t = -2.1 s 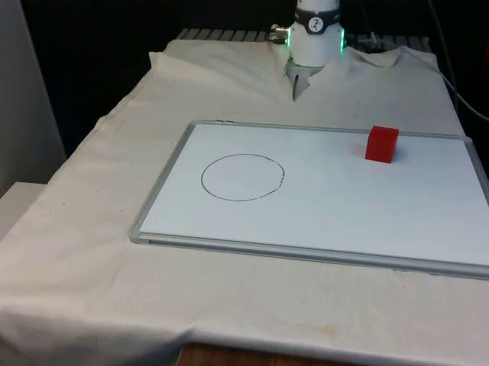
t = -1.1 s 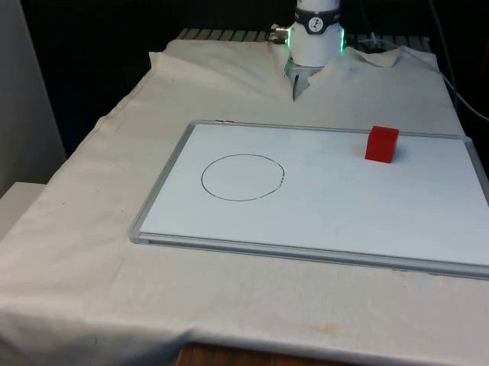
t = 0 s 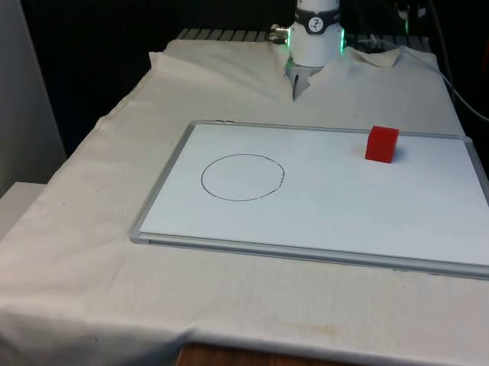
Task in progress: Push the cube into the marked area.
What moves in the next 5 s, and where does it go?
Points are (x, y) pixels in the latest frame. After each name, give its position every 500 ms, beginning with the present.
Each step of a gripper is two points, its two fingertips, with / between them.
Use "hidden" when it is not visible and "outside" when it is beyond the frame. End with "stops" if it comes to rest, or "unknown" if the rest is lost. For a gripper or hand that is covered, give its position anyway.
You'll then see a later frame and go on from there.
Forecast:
red cube: (382, 144) (382, 144) (382, 144) (382, 144) (382, 144) (381, 144) (376, 145) (369, 146) (352, 146) (332, 147) (313, 147)
black robot gripper: (410, 34)/(415, 34) (436, 63)/(441, 63) (446, 90)/(451, 90) (438, 115)/(443, 115) (425, 135)/(430, 135) (411, 148)/(415, 148) (398, 150)/(403, 150) (390, 151)/(395, 151) (372, 152)/(376, 152) (350, 152)/(355, 152) (331, 152)/(335, 152)

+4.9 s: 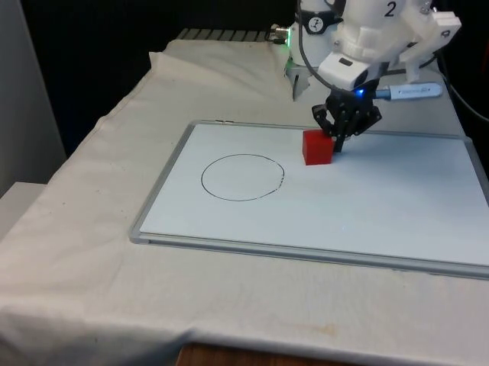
red cube: (317, 147) (297, 149) (280, 148) (266, 148) (253, 150) (242, 153) (237, 157) (233, 160) stops
black robot gripper: (335, 152)/(339, 152) (314, 154)/(319, 155) (295, 149)/(299, 150) (280, 145)/(284, 147) (265, 142)/(268, 145) (253, 142)/(256, 145) (252, 144)/(255, 147) (252, 145)/(256, 148) (260, 150)/(265, 152) (270, 159)/(274, 161) (278, 166)/(282, 167)

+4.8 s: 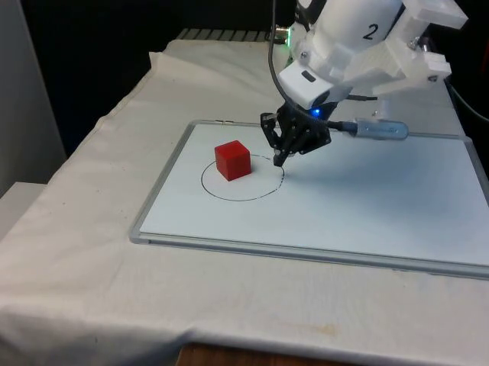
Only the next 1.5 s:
black robot gripper: (275, 165)/(280, 166) (281, 167)/(286, 168) (288, 169)/(292, 171) (293, 171)/(297, 172)

